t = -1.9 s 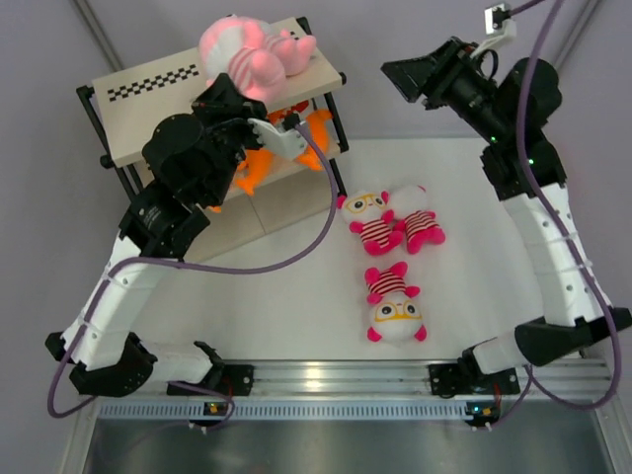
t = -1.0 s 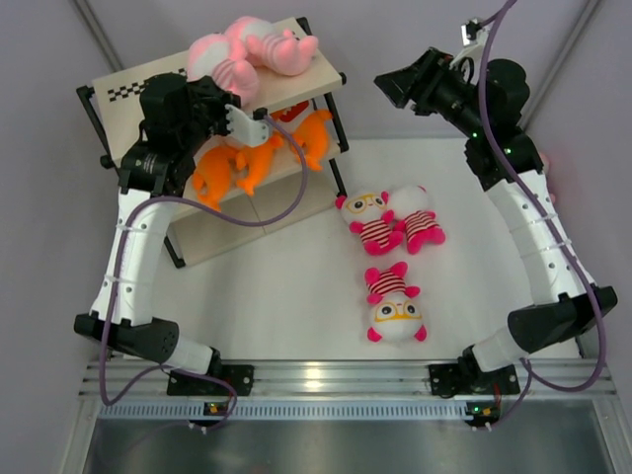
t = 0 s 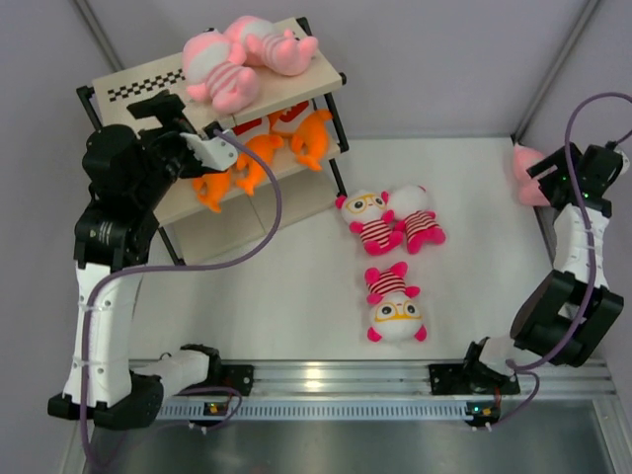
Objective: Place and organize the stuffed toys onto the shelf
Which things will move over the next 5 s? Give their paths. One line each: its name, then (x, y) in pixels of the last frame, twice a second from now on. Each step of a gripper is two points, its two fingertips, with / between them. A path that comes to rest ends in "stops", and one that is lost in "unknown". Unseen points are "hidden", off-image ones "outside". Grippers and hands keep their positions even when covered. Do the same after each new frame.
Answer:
pink striped plush toy: (533, 176) (533, 176) (530, 175) (523, 155) (387, 145) (262, 196) (248, 203) (243, 180) (237, 171) (237, 175) (213, 153)
robot's left gripper: (167, 92)/(198, 134) (154, 157)/(193, 188) (157, 164)/(195, 194) (185, 185)/(214, 212) (203, 183)/(232, 218) (184, 168)/(215, 210) (192, 188)/(207, 212) (199, 181)/(199, 181) (192, 171)/(192, 172) (192, 180)/(192, 180) (138, 170)/(185, 189)
robot's right gripper: (530, 168)/(549, 193) (523, 151)/(551, 163) (521, 170)/(529, 172) (530, 140)/(532, 141) (401, 121)/(403, 121) (253, 198)/(255, 197) (235, 211)/(236, 209) (274, 254)/(292, 210) (306, 230)/(326, 180) (277, 214)/(290, 169) (257, 169)/(258, 166)

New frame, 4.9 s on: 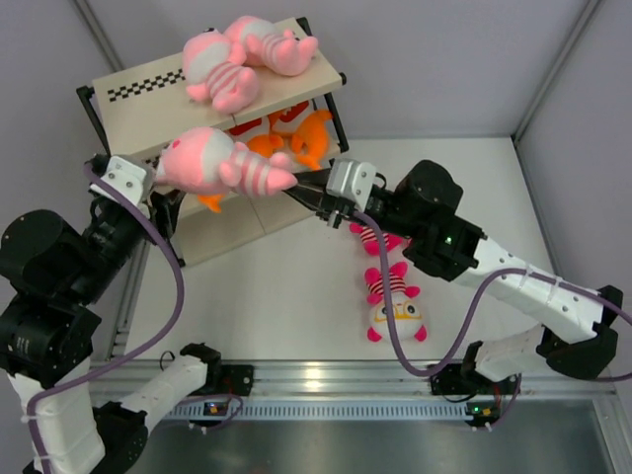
pink striped plush toy: (222, 164) (144, 66) (133, 105) (139, 77) (157, 88) (153, 96) (147, 101) (146, 102) (146, 102) (145, 92) (145, 91)
robot's left gripper: (162, 173)/(185, 184) (37, 250)/(103, 239) (58, 261)/(119, 251) (40, 266)/(105, 255) (34, 264)/(103, 253) (47, 252)/(113, 245) (91, 192)/(149, 197) (119, 134)/(160, 139) (142, 123)/(169, 127) (144, 123)/(168, 127) (113, 149)/(146, 152)
robot's right gripper: (267, 179)/(268, 176) (189, 104)/(191, 101) (167, 136)/(168, 135) (166, 119)/(174, 110) (170, 125)/(187, 105) (164, 132)/(185, 106) (161, 143)/(182, 111) (189, 157)/(211, 117) (289, 149)/(331, 110) (374, 170)/(414, 165) (386, 218)/(415, 222)

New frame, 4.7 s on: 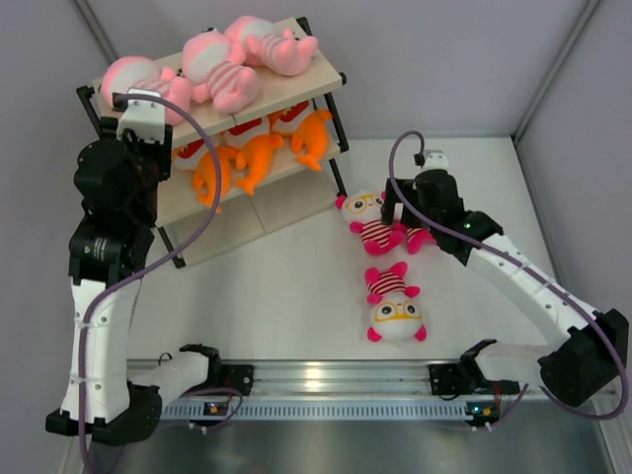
white and magenta plush panda: (369, 220) (369, 220) (369, 220) (352, 214) (313, 195) (296, 179) (295, 174) stops
white and magenta plush panda: (414, 215) (414, 215) (414, 215) (414, 215) (414, 215) (414, 215) (414, 215) (414, 216) (361, 197) (274, 242) (233, 278)
robot's left gripper: (125, 136)/(154, 138) (137, 207)/(172, 216) (161, 280)/(193, 289) (148, 294)/(183, 297) (145, 295)/(181, 296) (142, 294)/(184, 296) (143, 294)/(185, 296) (144, 294)/(185, 296) (169, 270)/(209, 284) (178, 260)/(216, 284) (182, 265)/(213, 288)
robot's right gripper: (384, 208)/(421, 208) (383, 231)/(406, 235) (392, 240)/(398, 241) (377, 223)/(378, 223) (330, 207)/(332, 208) (305, 187)/(321, 194) (347, 197)/(382, 201) (406, 226)/(434, 223) (402, 173)/(403, 173) (268, 272)/(269, 270) (244, 280)/(244, 278)

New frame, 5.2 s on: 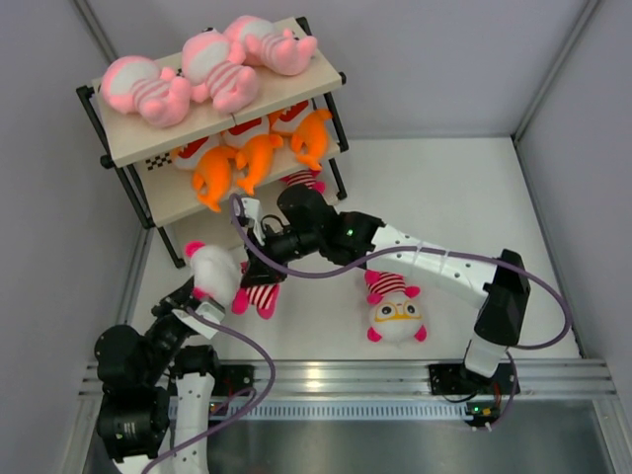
white and magenta plush panda: (229, 278) (229, 264) (227, 257) (224, 256) (235, 262) (262, 266) (248, 240) (247, 210) (251, 200) (254, 197) (256, 196)
robot's left gripper: (199, 276)/(203, 279) (199, 268)/(199, 268) (195, 267)/(195, 267) (194, 266)/(194, 266) (164, 266)/(199, 277) (152, 268)/(188, 279) (148, 269)/(185, 279) (148, 269)/(185, 279) (147, 269)/(184, 280) (146, 273)/(183, 283) (154, 280)/(190, 290)
robot's right gripper: (240, 286)/(241, 282) (268, 284)/(278, 251) (272, 266)/(288, 235) (253, 274)/(264, 259) (260, 270)/(261, 269) (285, 283)/(286, 283) (264, 252)/(264, 252) (261, 226)/(261, 227) (263, 211)/(270, 221) (279, 212)/(299, 220) (345, 221)/(382, 219)

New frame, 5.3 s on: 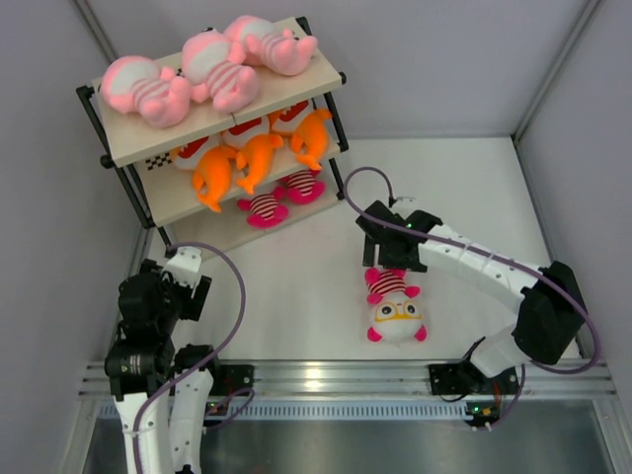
white and magenta plush panda: (394, 305) (392, 303) (383, 291) (303, 264) (251, 254) (235, 258) (221, 261) (215, 254) (211, 241) (202, 228) (199, 219)
robot's left gripper: (160, 280)/(195, 290) (162, 281)/(197, 291) (163, 281)/(198, 292) (186, 277)/(221, 299) (203, 276)/(232, 307) (208, 274)/(235, 306) (217, 286)/(220, 288) (202, 276)/(205, 279) (208, 259)/(210, 262) (205, 245)/(208, 247) (198, 238)/(213, 249)
robot's right gripper: (376, 262)/(412, 265) (365, 268)/(398, 279) (363, 266)/(364, 266) (286, 278)/(286, 276) (252, 283)/(251, 282) (237, 288)/(236, 287) (247, 304)/(230, 279) (293, 303)/(286, 264) (314, 294)/(316, 254) (316, 292)/(320, 251) (321, 289)/(327, 249)

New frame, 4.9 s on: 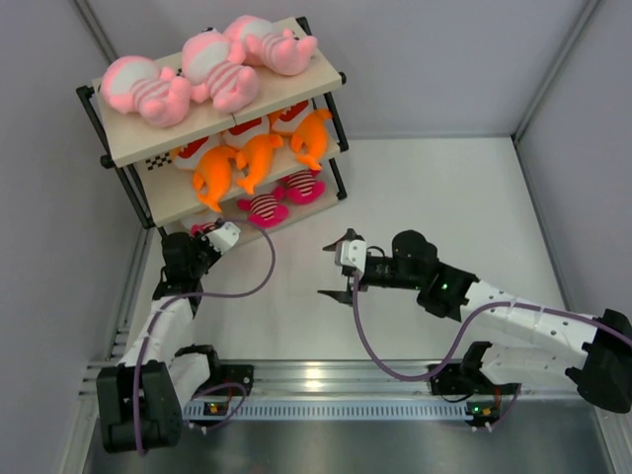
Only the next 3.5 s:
robot's left gripper: (205, 241)/(208, 244) (198, 237)/(219, 255) (205, 250)/(215, 261) (206, 259)/(211, 266) (197, 235)/(203, 243) (195, 231)/(212, 253) (189, 240)/(216, 263) (156, 301)/(189, 314)
robot's right gripper: (318, 289)/(323, 249) (330, 272)/(344, 236) (337, 275)/(352, 239) (338, 276)/(353, 241) (341, 272)/(357, 237) (346, 267)/(366, 234) (383, 241)/(415, 231) (434, 239)/(469, 250)

